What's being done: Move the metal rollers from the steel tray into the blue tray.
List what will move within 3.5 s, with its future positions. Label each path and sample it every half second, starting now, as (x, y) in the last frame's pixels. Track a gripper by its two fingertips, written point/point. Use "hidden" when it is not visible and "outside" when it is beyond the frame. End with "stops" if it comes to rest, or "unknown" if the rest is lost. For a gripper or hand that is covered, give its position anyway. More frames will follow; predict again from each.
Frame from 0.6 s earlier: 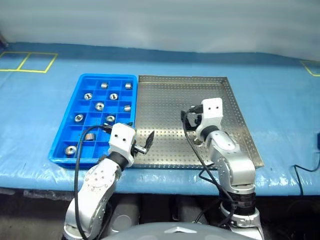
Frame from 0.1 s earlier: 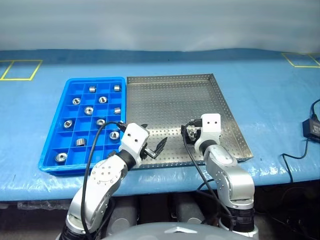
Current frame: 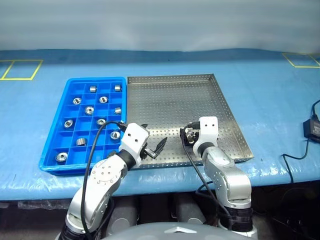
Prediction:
metal roller: (190, 138) (183, 132) (168, 129) (134, 134) (129, 142) hidden hidden hidden
left gripper: (147, 125)/(167, 137) (138, 125)/(159, 134) (123, 128)/(146, 135) (95, 141)/(122, 143) (97, 142)/(122, 147) (107, 128)/(130, 135) (116, 114)/(137, 123) (121, 107)/(141, 119)
right gripper: (182, 135)/(196, 138) (176, 132)/(188, 131) (164, 130)/(173, 126) (131, 136)/(139, 131) (125, 144)/(134, 140) (143, 135)/(156, 130) (161, 126)/(179, 120) (173, 124)/(194, 116)

